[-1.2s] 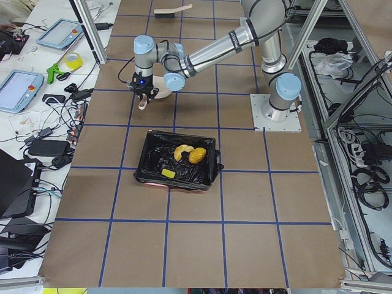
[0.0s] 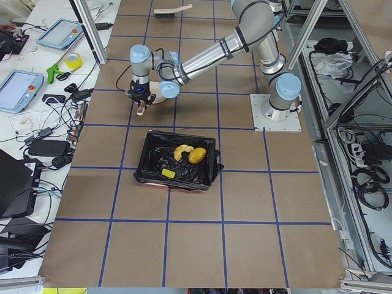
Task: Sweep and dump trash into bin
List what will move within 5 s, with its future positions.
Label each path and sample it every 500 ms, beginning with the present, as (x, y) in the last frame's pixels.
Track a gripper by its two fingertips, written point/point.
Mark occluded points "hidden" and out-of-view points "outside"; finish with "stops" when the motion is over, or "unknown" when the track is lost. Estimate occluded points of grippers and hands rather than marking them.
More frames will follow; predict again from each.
robot's left gripper: (146, 108)/(140, 107) (146, 109)/(140, 108) (146, 109)/(140, 108) (147, 109)/(141, 108) (148, 109)/(140, 108) (147, 105)/(135, 103) (147, 95)/(134, 90) (157, 83)/(144, 73) (163, 67)/(157, 55) (173, 58)/(170, 47) (181, 50)/(182, 38)

